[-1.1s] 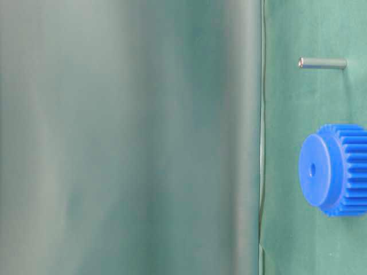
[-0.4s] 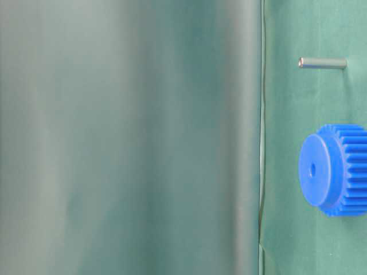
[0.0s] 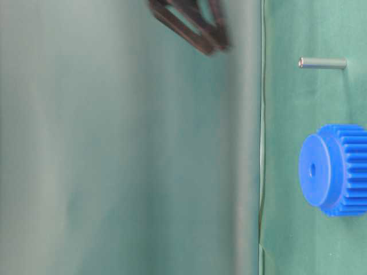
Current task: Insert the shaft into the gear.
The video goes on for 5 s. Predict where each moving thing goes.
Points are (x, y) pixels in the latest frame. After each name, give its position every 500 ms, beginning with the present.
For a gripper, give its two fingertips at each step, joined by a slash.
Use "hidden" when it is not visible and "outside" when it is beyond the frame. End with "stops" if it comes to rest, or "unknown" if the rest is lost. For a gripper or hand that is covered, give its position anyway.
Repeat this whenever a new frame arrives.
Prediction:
silver metal shaft: (323, 63) (323, 63) (322, 64) (277, 72) (237, 81) (227, 106) (241, 167) (271, 171) (316, 169) (324, 168) (326, 168)
black robot gripper: (227, 49)/(210, 53) (305, 68)/(284, 69) (310, 65)/(301, 67) (264, 71)/(257, 72) (224, 79)/(219, 78) (214, 104)/(209, 103) (228, 167)/(223, 165) (258, 172)/(253, 170) (305, 169)/(300, 167) (311, 169)/(300, 165) (313, 169)/(288, 162)

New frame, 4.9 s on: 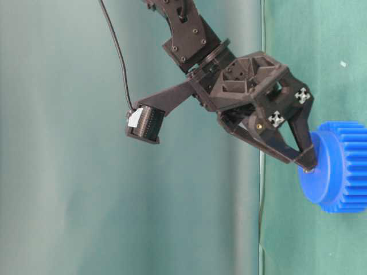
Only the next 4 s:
black robot gripper: (312, 168)/(288, 162) (286, 169)/(263, 162) (227, 153)/(210, 149) (183, 113)/(170, 116) (149, 59)/(141, 65) outside outside outside outside

